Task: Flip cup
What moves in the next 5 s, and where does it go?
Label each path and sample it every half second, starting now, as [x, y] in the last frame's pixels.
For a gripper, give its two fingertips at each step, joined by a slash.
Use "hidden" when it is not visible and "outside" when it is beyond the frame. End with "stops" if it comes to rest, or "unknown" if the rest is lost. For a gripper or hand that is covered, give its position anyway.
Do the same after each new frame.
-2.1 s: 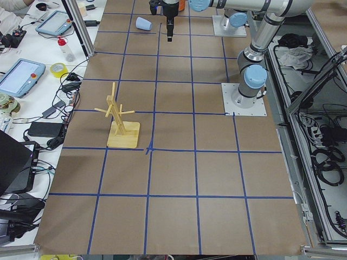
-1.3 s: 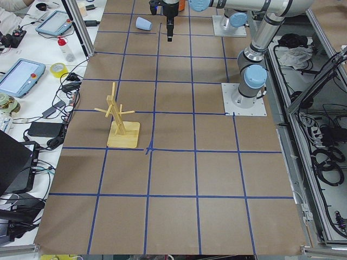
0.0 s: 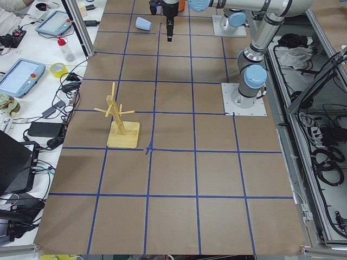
light blue cup: [143, 24] [143, 24] [143, 24] [143, 24] [145, 28] [146, 32] [148, 36] [149, 42] [151, 47] [152, 53] [152, 58]
robot's right gripper: [152, 3]/outside [144, 16]/[148, 10] [141, 23]/[145, 17] [141, 27]/[145, 21] [141, 26]/[145, 22] [144, 29]/[144, 24] [151, 40]/[147, 34] [154, 41]/[146, 37] [156, 46]/[145, 44] [158, 54]/[147, 54] [158, 59]/[147, 59]

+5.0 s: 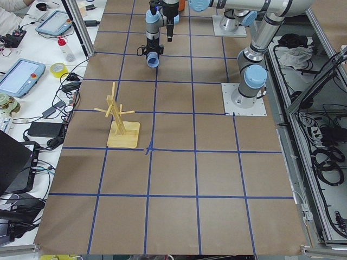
robot's left gripper: [170, 42]/[170, 32] [170, 42]/[170, 32] [169, 41]/[169, 31] [165, 40]/[165, 28] [156, 46]/[156, 32] [150, 57]/[151, 42] [152, 61]/[153, 46] [153, 64]/[153, 50] [153, 64]/[152, 50] [154, 61]/[152, 48] [154, 60]/[151, 50]
robot's right gripper: [158, 59]/[147, 59] [159, 53]/[147, 54] [157, 26]/[144, 24] outside outside outside outside outside outside outside outside

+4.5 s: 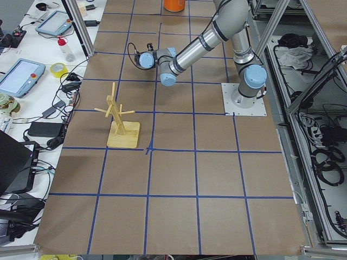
light blue cup: hidden hidden hidden hidden [143, 56] [143, 61] [142, 72] [141, 82] [138, 81] [136, 81] [134, 84]
robot's left gripper: [154, 62]/[152, 48] [154, 61]/[151, 50] [153, 57]/[152, 53] [151, 54]/[151, 52] [144, 47]/[143, 46] [139, 62]/[139, 61] [140, 74]/[140, 73] [143, 75]/[143, 75] [142, 73]/[142, 73] [137, 78]/[137, 77] [136, 81]/[137, 80]

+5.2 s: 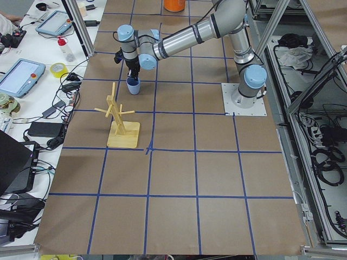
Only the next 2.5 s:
robot's left gripper: [137, 81]/[137, 80] [137, 83]/[140, 78] [137, 73]/[143, 63] [147, 54]/[152, 44] [163, 42]/[163, 32] [160, 42]/[160, 33]

